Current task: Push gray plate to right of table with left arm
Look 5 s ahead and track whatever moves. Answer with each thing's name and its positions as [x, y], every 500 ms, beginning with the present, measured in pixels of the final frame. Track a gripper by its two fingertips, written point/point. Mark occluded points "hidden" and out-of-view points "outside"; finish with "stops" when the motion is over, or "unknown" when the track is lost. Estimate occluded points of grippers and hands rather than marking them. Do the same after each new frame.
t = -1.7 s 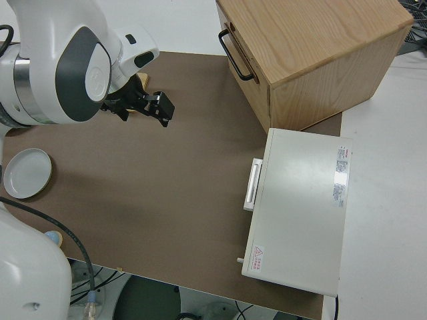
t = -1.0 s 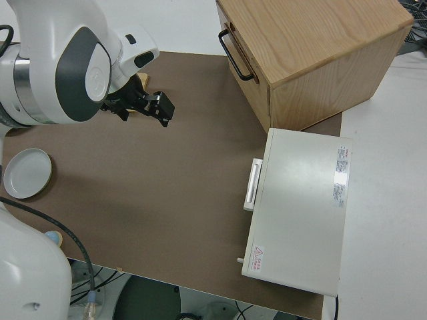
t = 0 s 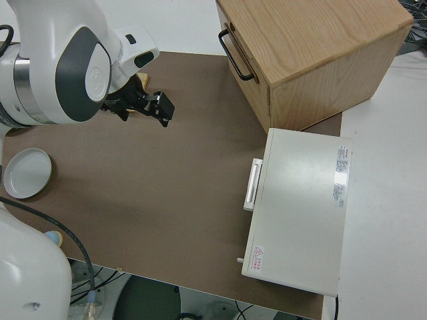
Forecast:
gray plate: [27, 173] [27, 173] [27, 173] [27, 173] [27, 173] [28, 173] [28, 174] [29, 174] [33, 174] [45, 175] [55, 176]
left gripper: outside outside outside [10, 175]/[0, 180] [11, 176]/[1, 180] [13, 177]/[2, 180] [12, 176]/[5, 179] [12, 176]/[8, 178] [15, 176]/[13, 178] [27, 178]/[25, 180] [36, 181]/[35, 183]

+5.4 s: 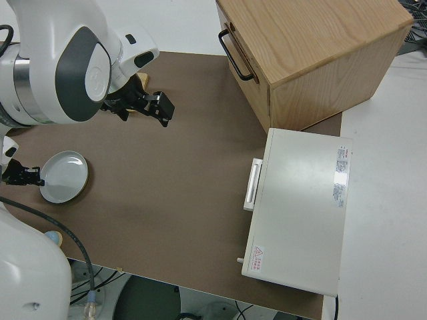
gray plate: [63, 177] [77, 180] [92, 184] [109, 189] [117, 190] stops
left gripper: [44, 183]/[43, 185] [57, 187]/[56, 189] [72, 190]/[70, 192] [87, 194]/[86, 196] [95, 195]/[93, 197] [99, 194]/[90, 198] [100, 191]/[79, 196] [88, 182]/[65, 188] [76, 173]/[51, 180] outside outside

